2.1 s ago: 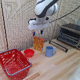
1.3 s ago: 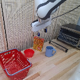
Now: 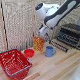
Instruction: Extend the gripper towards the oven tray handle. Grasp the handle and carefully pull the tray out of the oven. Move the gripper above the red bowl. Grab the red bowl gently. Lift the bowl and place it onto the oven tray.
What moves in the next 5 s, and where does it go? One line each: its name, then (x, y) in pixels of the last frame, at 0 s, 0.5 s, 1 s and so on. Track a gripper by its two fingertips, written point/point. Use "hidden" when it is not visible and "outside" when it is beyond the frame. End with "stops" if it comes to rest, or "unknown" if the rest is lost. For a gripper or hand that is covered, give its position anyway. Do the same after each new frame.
metal oven tray: (71, 36) (71, 36) (71, 36) (71, 36) (71, 36) (71, 36) (71, 36) (71, 36) (71, 36) (71, 36) (70, 37)
gripper: (52, 30)/(48, 35) (55, 29)/(51, 35) (58, 31)/(54, 37) (62, 31)/(59, 37) (64, 32)/(61, 38) (67, 33)/(64, 39) (69, 34)/(66, 39) (69, 36)/(67, 40) (70, 37)/(69, 37) (69, 37)/(69, 37) (65, 39)/(65, 39)

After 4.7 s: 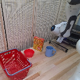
metal oven tray: (70, 36) (69, 38) (68, 38) (67, 39) stops
gripper: (68, 38)/(68, 38) (63, 40)/(63, 40) (61, 41)/(61, 42) (61, 39)/(58, 43) (60, 34)/(57, 39) (60, 31)/(56, 36) (59, 31)/(54, 35) (56, 32)/(50, 36) (50, 36)/(44, 40) (45, 40)/(39, 43) (42, 46)/(36, 49)

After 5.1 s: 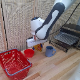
red bowl: (29, 53) (29, 53) (29, 53) (29, 53) (29, 53) (28, 54) (28, 52) (28, 47) (31, 40) (35, 35) (40, 30)
gripper: (42, 47)/(35, 49) (38, 47)/(31, 48) (36, 49)/(30, 51) (37, 53)/(30, 55) (37, 53)/(30, 55) (35, 54)/(32, 55) (33, 53)/(33, 53) (34, 46)/(34, 46) (36, 37)/(36, 37) (40, 31)/(40, 31) (45, 30)/(45, 30)

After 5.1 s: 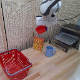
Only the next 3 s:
red bowl: (41, 30) (47, 30) (53, 30) (58, 31) (62, 33) (63, 36) (63, 37)
gripper: (46, 30)/(46, 30) (53, 30)/(53, 30) (59, 31)/(58, 31) (64, 32)/(64, 32) (69, 33)/(69, 33) (70, 35)/(70, 35) (72, 36)/(68, 36)

